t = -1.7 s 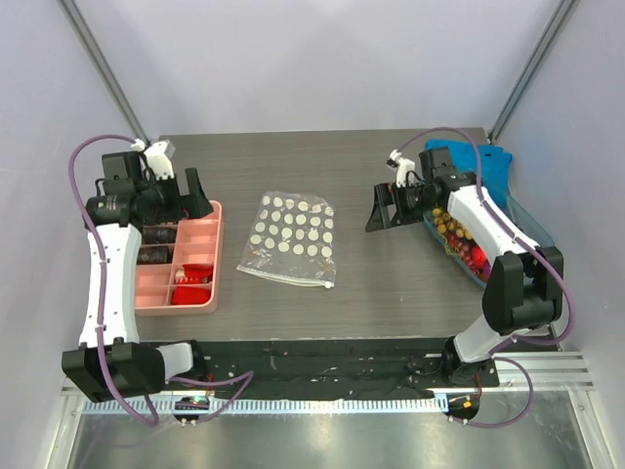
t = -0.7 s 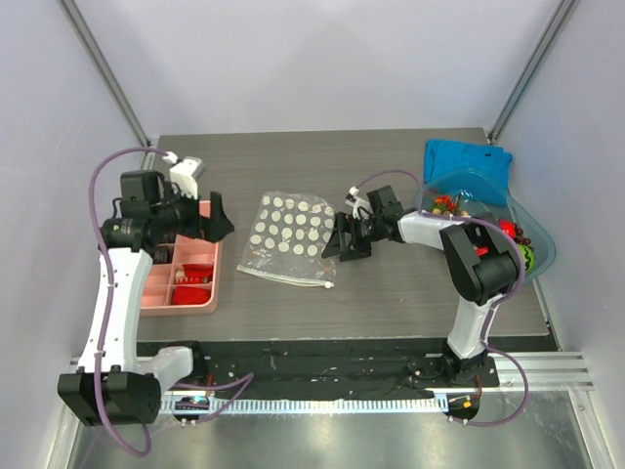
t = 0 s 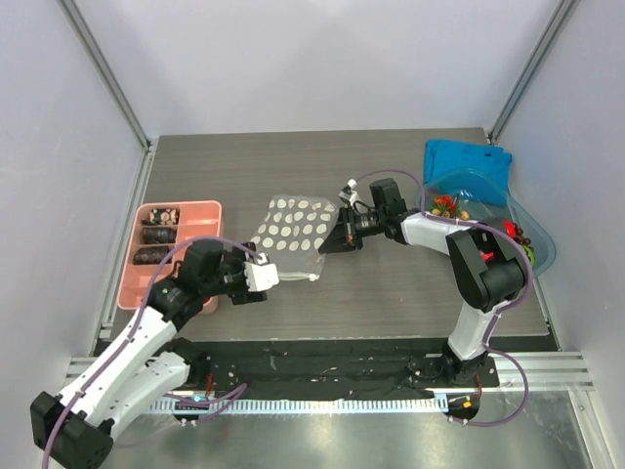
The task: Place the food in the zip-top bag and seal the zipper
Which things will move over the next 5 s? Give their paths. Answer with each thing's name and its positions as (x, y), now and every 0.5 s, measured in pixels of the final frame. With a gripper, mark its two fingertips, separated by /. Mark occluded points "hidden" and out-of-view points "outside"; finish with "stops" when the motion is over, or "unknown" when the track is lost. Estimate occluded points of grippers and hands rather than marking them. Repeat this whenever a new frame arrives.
polka-dot zip-top bag: (292, 237) (291, 242) (291, 245) (293, 244) (287, 246) (282, 245) (297, 236) (295, 236) (292, 237) (291, 238) (297, 234)
robot's left gripper: (254, 255)/(261, 284) (257, 263)/(261, 285) (267, 270)/(269, 292) (273, 270)/(274, 274) (290, 247)/(290, 247) (293, 235)/(293, 235) (318, 228)/(318, 228) (297, 220)/(297, 219) (281, 225)/(281, 225) (304, 224)/(304, 224) (308, 218)/(308, 218)
robot's right gripper: (320, 252)/(320, 252) (321, 257)/(321, 257) (320, 256)/(320, 256) (321, 256)/(321, 256) (311, 204)/(321, 217) (354, 192)/(367, 203) (335, 226)/(350, 229) (339, 230)/(339, 230) (345, 239)/(353, 238) (414, 195)/(439, 190) (478, 211)/(509, 209)

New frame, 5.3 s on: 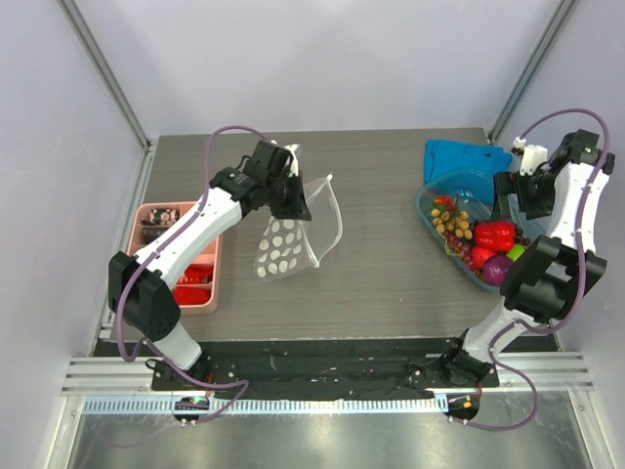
polka-dot zip-top bag: (301, 231) (302, 232) (304, 230) (317, 225) (323, 229) (329, 230) (339, 232) (344, 230) stops
red bell pepper: (495, 234) (495, 234) (492, 225) (475, 179) (358, 203) (339, 230) (337, 253) (337, 261) stops
robot's left gripper: (309, 217)/(309, 217) (312, 218)/(312, 218) (312, 218)/(312, 218) (320, 211)/(320, 211) (331, 213)/(331, 213) (336, 207)/(336, 207) (340, 212)/(340, 212) (335, 214)/(335, 214) stops
robot's right gripper: (492, 220)/(525, 217) (484, 232)/(513, 229) (478, 234)/(501, 232) (477, 169)/(501, 162) (348, 210)/(360, 190) (337, 236)/(346, 209) (336, 229)/(347, 193) (440, 182)/(470, 166) (488, 242)/(520, 239) (490, 274)/(525, 272) (484, 271)/(518, 270)

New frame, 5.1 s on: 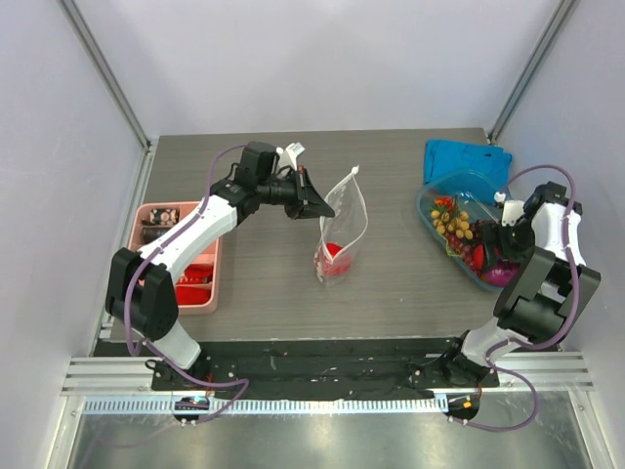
purple onion: (501, 271) (499, 219) (362, 176) (335, 211) (336, 228) (335, 233) stops
small green watermelon: hidden (518, 260) hidden hidden hidden (518, 260) (517, 260) (514, 259) (504, 235) (452, 189) (382, 199)
robot's right gripper: (486, 271)/(515, 270) (484, 217)/(512, 215) (351, 182)/(367, 165) (329, 215)/(347, 190) (383, 178)/(408, 160) (506, 228)/(543, 227) (515, 253)/(549, 248) (499, 265)/(530, 255) (505, 253)/(534, 243) (394, 177)/(415, 158) (323, 216)/(335, 191)

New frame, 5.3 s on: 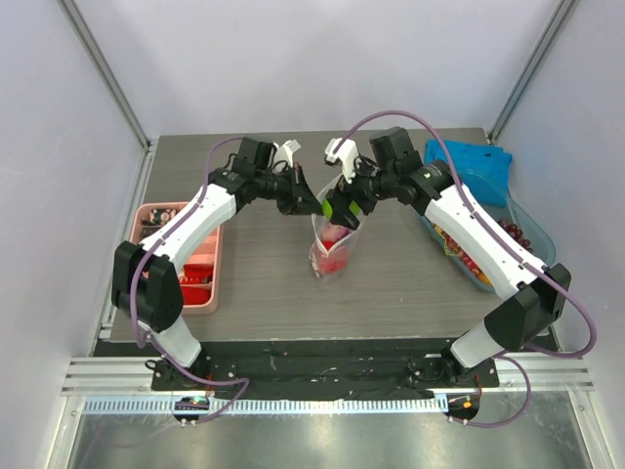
red bell pepper: (330, 257) (328, 258) (328, 259) (333, 267) (335, 273) stops
small green watermelon: (341, 205) (338, 228) (337, 234) (338, 240) (342, 244) (342, 244) (342, 243) (342, 243) (342, 243) (342, 243) (347, 245)
yellow longan bunch: (449, 221) (449, 221) (449, 221) (449, 221) (449, 221) (449, 221) (449, 219) (451, 207) (404, 171) (352, 188) (332, 219)
robot's left gripper: (325, 212)/(325, 212) (326, 208)/(326, 208) (325, 210)/(325, 210) (314, 201)/(314, 201) (305, 233)/(305, 233) (311, 219)/(311, 219) stops
robot's right gripper: (332, 220)/(347, 192) (340, 214)/(359, 185) (356, 213)/(368, 202) (355, 207)/(355, 207) (348, 227)/(363, 217) (450, 199)/(477, 194) (446, 207)/(469, 202) (453, 202)/(453, 202) (436, 140)/(436, 140) (337, 184)/(337, 183) (344, 203)/(344, 202)

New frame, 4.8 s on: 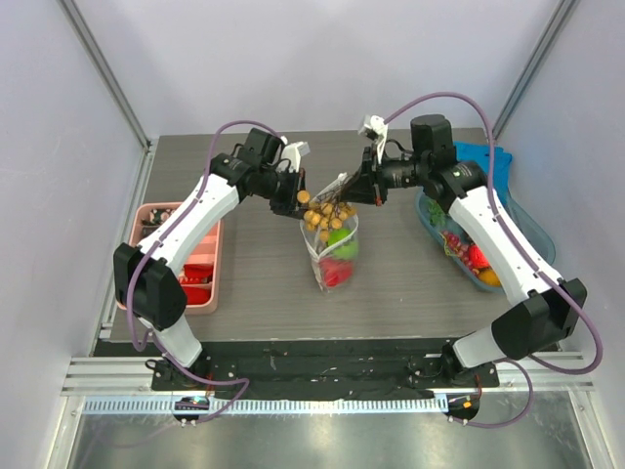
polka-dot zip-top bag: (331, 234) (337, 239) (339, 243) (340, 243) (337, 240) (336, 237) (334, 239) (329, 246) (326, 251) stops
red bell pepper: (335, 272) (335, 272) (336, 273) (336, 274) (336, 273) (336, 273) (336, 274) (327, 282) (319, 287) stops
small green watermelon: (342, 243) (350, 246) (353, 248) (351, 248) (350, 247) (348, 245) (351, 247) (345, 256) (338, 262) stops
yellow longan bunch: (328, 211) (333, 228) (334, 245) (335, 257) (332, 249) (331, 247) (328, 252) (324, 260) (322, 265) stops
robot's left gripper: (313, 219)/(313, 219) (313, 219)/(313, 219) (313, 219)/(313, 219) (314, 219)/(314, 219) (315, 218)/(315, 218) (316, 215)/(316, 215) (315, 217)/(315, 217) (307, 226)/(307, 226) (308, 234)/(308, 234) stops
robot's right gripper: (337, 196)/(338, 196) (340, 211)/(340, 211) (344, 239)/(344, 239) (336, 251)/(336, 251) (339, 243)/(337, 204) (351, 214)/(365, 195) (351, 227)/(351, 227) (348, 238)/(348, 238) (343, 221)/(350, 205) (302, 258)/(306, 240) (300, 249)/(301, 244)

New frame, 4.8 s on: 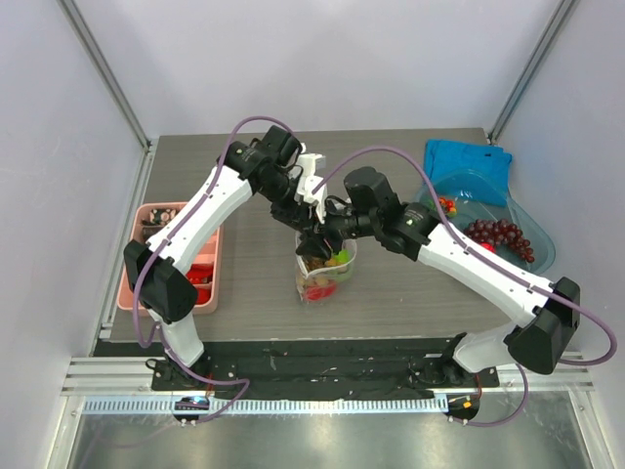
round red apple: (481, 255) hidden hidden hidden (481, 255) (481, 255) (485, 257) (486, 254) (414, 195) (340, 225) (326, 252)
robot's right gripper: (297, 251)/(300, 238) (303, 242)/(303, 242) (326, 222)/(326, 222) (319, 233)/(336, 220) (363, 182)/(392, 161) (477, 241)/(506, 244) (477, 250)/(507, 256) (473, 253)/(491, 256) (433, 180)/(450, 175) (321, 231)/(325, 211) (315, 256)/(321, 226)

